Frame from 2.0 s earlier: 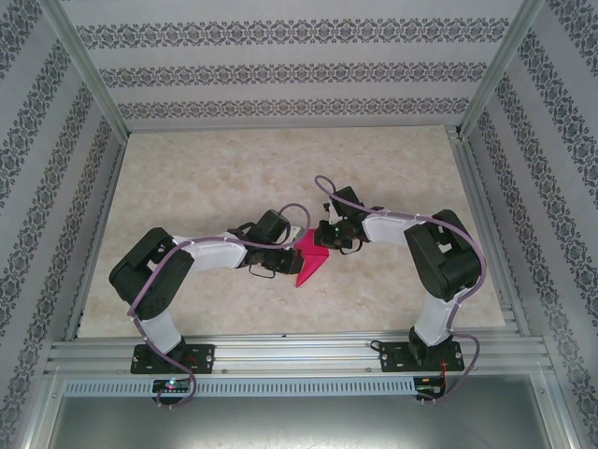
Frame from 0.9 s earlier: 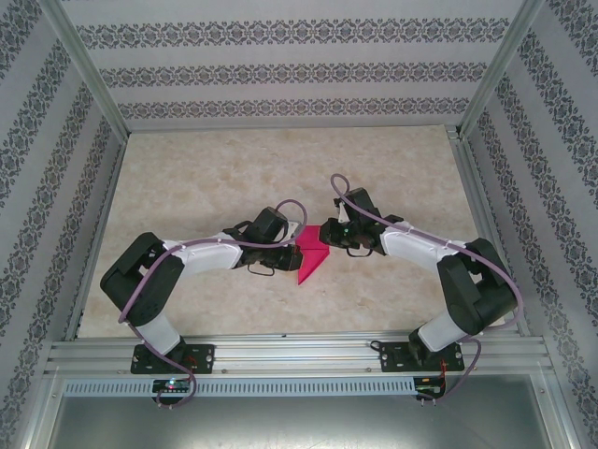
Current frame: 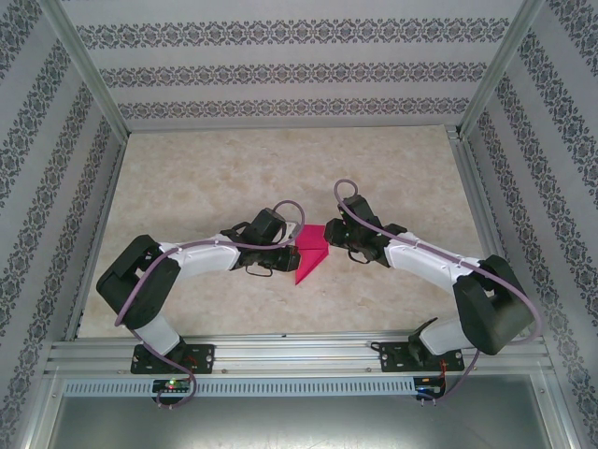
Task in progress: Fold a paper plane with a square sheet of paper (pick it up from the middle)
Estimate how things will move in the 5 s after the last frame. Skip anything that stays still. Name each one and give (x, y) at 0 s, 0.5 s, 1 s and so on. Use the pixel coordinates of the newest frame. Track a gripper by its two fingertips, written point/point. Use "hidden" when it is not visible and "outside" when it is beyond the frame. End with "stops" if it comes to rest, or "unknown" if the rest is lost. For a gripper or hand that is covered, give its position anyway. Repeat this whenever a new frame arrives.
robot's right gripper: (329, 231)/(337, 233) (329, 235)/(337, 237) (322, 232)/(327, 234) (316, 237)/(319, 238) (315, 239)/(319, 239) (316, 239)/(319, 240) (315, 239)/(319, 240) (318, 231)/(323, 233) (319, 262)/(321, 262) (301, 275)/(302, 275) (299, 279)/(300, 280)

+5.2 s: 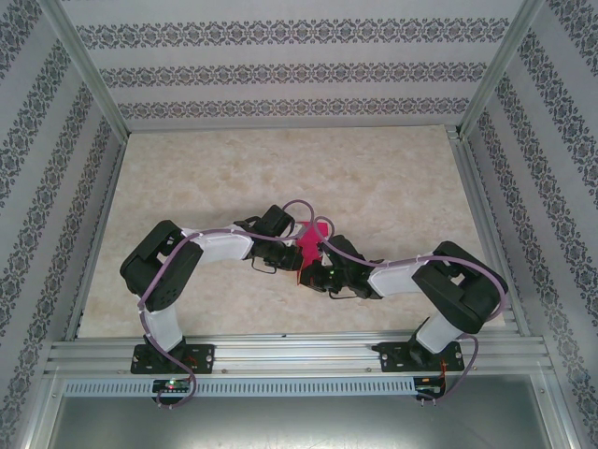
robot's right gripper: (299, 280)/(300, 281) (298, 278)/(299, 278) (298, 282)/(299, 283) (304, 269)/(305, 270) (304, 273)/(305, 273) (310, 256)/(311, 257) (312, 261)/(313, 261) (318, 248)/(319, 249) (320, 252)/(321, 253) (322, 247)/(324, 248) (324, 245)/(325, 247)

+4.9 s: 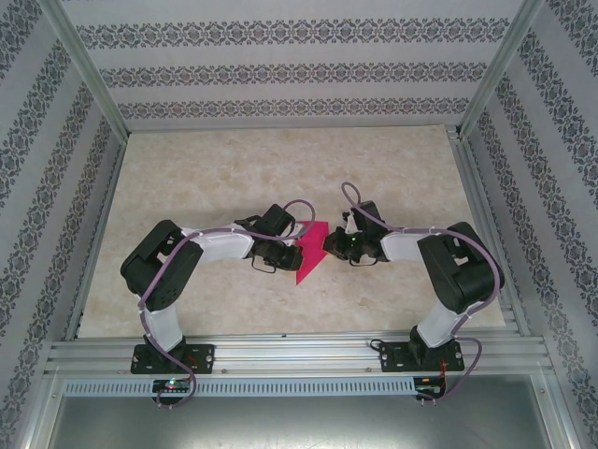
robot's left gripper: (299, 265)/(299, 266) (298, 265)/(299, 266) (293, 264)/(299, 265) (290, 252)/(297, 253) (307, 275)/(310, 275) (302, 276)/(305, 276) (291, 283)/(295, 283) (308, 270)/(312, 270) (304, 280)/(308, 279) (290, 287)/(294, 286) (301, 269)/(307, 268)

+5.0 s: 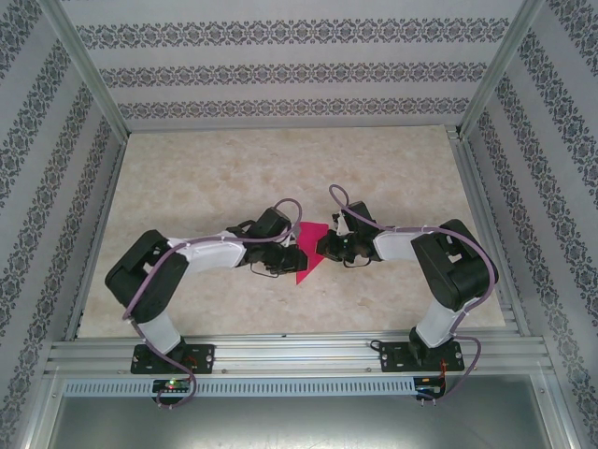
robot's right gripper: (318, 251)/(319, 252) (319, 248)/(321, 248) (307, 265)/(307, 265) (309, 264)/(310, 264) (325, 250)/(326, 251) (336, 243)/(337, 244) (321, 242)/(323, 243) (315, 250)/(317, 251) (311, 252)/(312, 253) stops

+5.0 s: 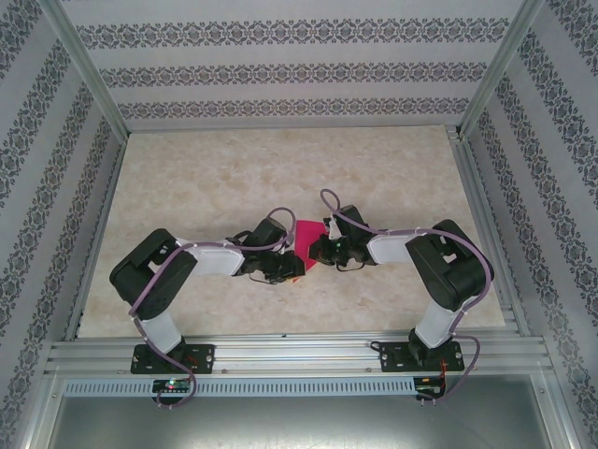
robot's left gripper: (300, 275)/(305, 274) (294, 277)/(299, 276) (292, 275)/(297, 273) (299, 276)/(304, 274) (282, 283)/(287, 281) (299, 264)/(302, 264) (297, 268)/(299, 268) (298, 268)/(299, 268) (296, 268)/(300, 267) (299, 245)/(305, 245) (296, 251)/(304, 251)
robot's right gripper: (310, 256)/(311, 256) (310, 256)/(311, 256) (310, 256)/(311, 256) (310, 255)/(311, 256) (310, 256)/(311, 256) (311, 255)/(313, 256) (310, 254)/(312, 255) (313, 257)/(315, 258) (331, 239)/(338, 243) (331, 241)/(341, 248) (318, 240)/(327, 247)

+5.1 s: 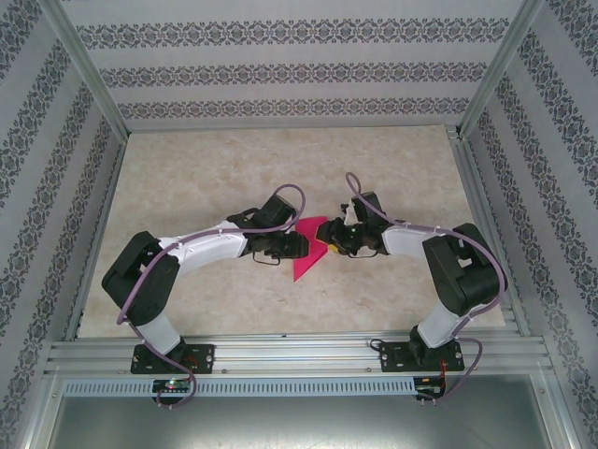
robot's left gripper: (295, 252)/(306, 252) (300, 265)/(317, 270) (295, 264)/(311, 270) (294, 264)/(308, 270) (297, 265)/(306, 269) (298, 265)/(304, 268) (301, 268)/(303, 268) (299, 270)/(300, 271) (303, 269)/(305, 269) (301, 271)/(302, 271) (297, 273)/(298, 272)
robot's right gripper: (316, 237)/(324, 244) (310, 233)/(315, 237) (311, 233)/(315, 236) (311, 232)/(314, 235) (311, 232)/(314, 235) (311, 232)/(314, 235) (315, 226)/(322, 231) (334, 229)/(342, 235) (325, 244)/(331, 247) (308, 247)/(310, 249) (302, 247)/(303, 248)

